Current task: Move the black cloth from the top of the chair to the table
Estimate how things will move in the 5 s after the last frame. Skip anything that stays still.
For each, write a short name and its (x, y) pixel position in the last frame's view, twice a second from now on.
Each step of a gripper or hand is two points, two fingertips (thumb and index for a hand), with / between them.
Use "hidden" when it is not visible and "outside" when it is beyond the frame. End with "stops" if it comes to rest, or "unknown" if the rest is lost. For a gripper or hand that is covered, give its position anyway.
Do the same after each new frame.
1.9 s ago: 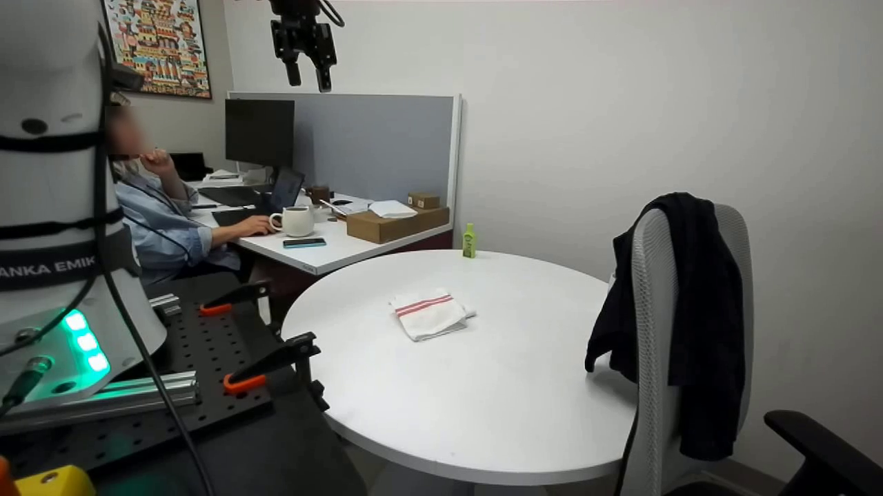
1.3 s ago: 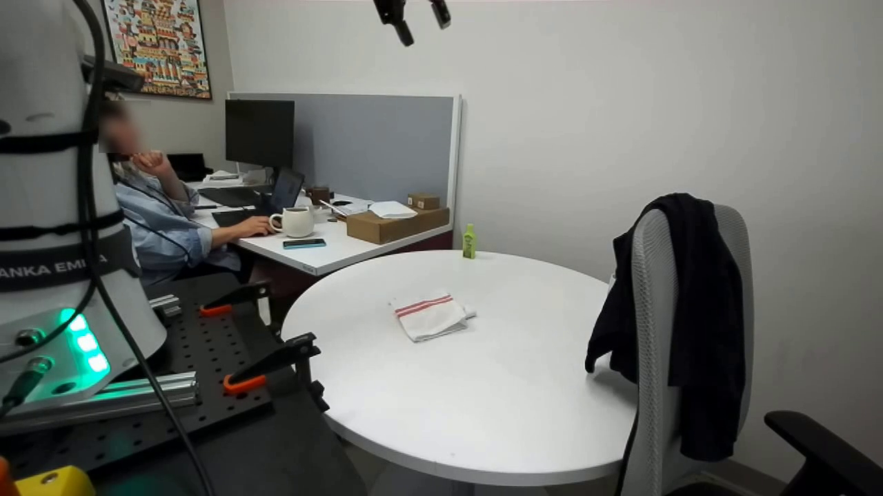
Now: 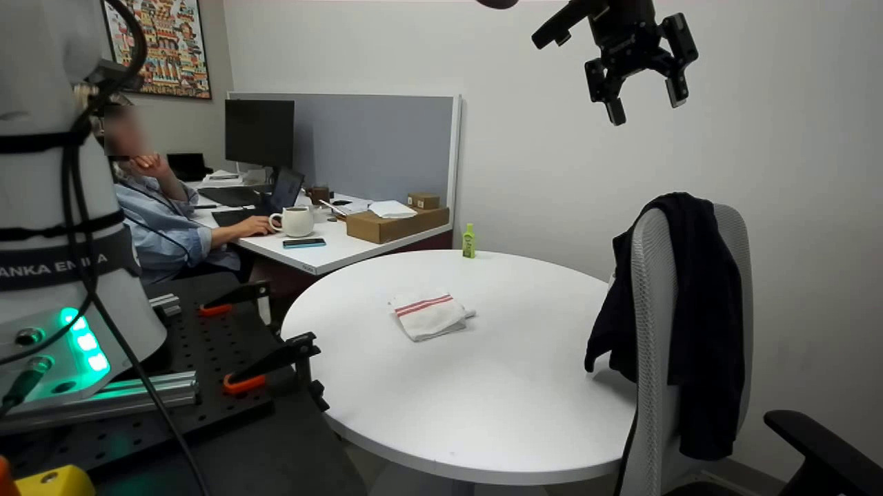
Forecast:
black cloth: (676, 311) (676, 311) (676, 311) (676, 311) (676, 311) (677, 312) (676, 302) (681, 238) (658, 98) (579, 47) (589, 93)
human hand on the left: (132, 165)/(130, 158) (132, 167)/(130, 160) (132, 167)/(130, 160) (132, 167)/(130, 160) (132, 167)/(130, 160) (132, 167)/(130, 160) (132, 167)/(130, 160) (133, 166)/(132, 159) (147, 154)/(151, 145) (164, 142)/(168, 130) (165, 144)/(168, 132)
gripper: (678, 106)/(623, 124) (697, 135)/(639, 151) (698, 171)/(640, 182) (695, 186)/(643, 192) (701, 190)/(652, 194) (693, 202)/(669, 203) (686, 196)/(683, 196) (687, 125)/(685, 125) outside outside outside

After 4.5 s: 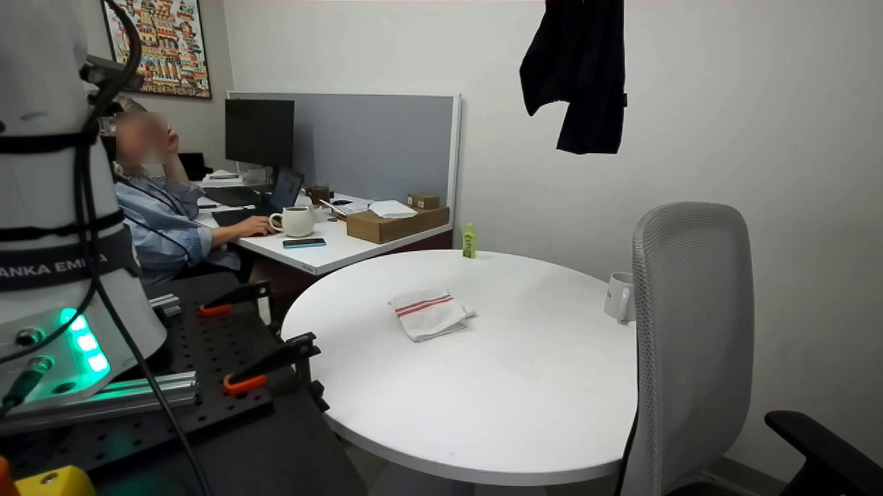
black cloth: (578, 44) (588, 90) (573, 146) (578, 205) (569, 239) (523, 257) (488, 279) (491, 288) (507, 363) (510, 374) (510, 375)
human hand on the left: (164, 142)/(168, 130) (165, 144)/(168, 132) (166, 141)/(166, 126) (167, 139)/(168, 125) (168, 141)/(169, 128) (168, 142)/(168, 130) (163, 142)/(163, 131) (152, 144)/(150, 132) (149, 145)/(147, 132) (174, 146)/(173, 136) (170, 146)/(169, 137)
gripper: outside outside (602, 40)/(600, 40) (605, 88)/(604, 88) (608, 105)/(608, 105) (518, 145)/(519, 145) (493, 171)/(494, 171) (502, 177)/(503, 177) (546, 201)/(555, 202) (569, 178)/(585, 181) (561, 114)/(564, 110)

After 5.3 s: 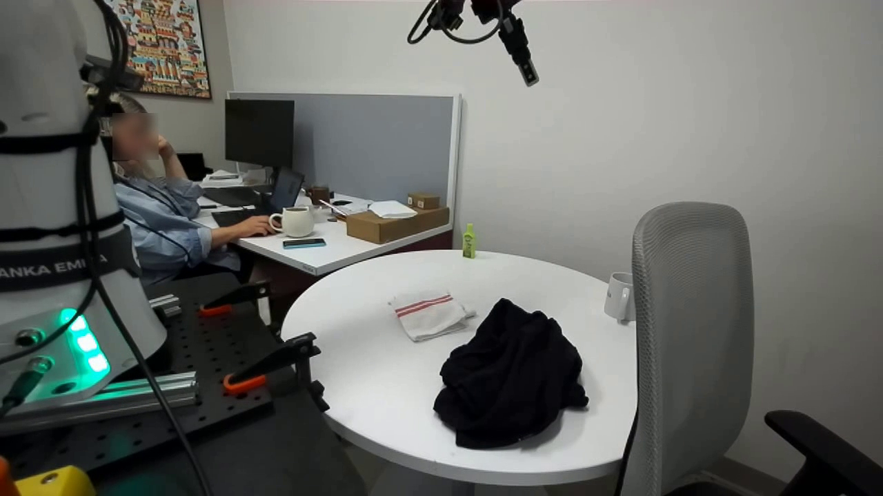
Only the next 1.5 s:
gripper: (535, 84)/(532, 77) (488, 77)/(480, 61) (452, 76)/(440, 55) (423, 80)/(411, 60)

